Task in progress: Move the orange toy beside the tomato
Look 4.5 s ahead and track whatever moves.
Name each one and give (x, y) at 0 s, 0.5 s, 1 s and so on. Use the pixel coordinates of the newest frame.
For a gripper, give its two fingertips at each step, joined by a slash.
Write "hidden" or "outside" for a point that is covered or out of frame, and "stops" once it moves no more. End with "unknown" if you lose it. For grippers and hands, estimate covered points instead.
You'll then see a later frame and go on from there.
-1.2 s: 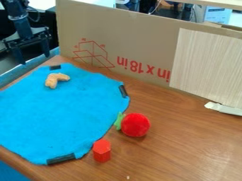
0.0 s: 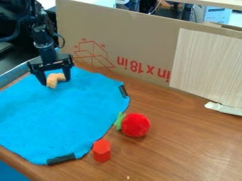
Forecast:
orange plush toy: (56, 79) (56, 79) (56, 79) (57, 80) (61, 75) (80, 78) (107, 91) (133, 102) (147, 107) (160, 111)
black robot gripper: (45, 85)/(68, 80) (43, 82)/(67, 79) (42, 86)/(65, 83) (44, 87)/(63, 85) (50, 83)/(65, 80) (68, 86)/(83, 84) (94, 97)/(109, 97) (119, 107)/(134, 108) (133, 112)/(148, 114) (146, 115)/(162, 118)

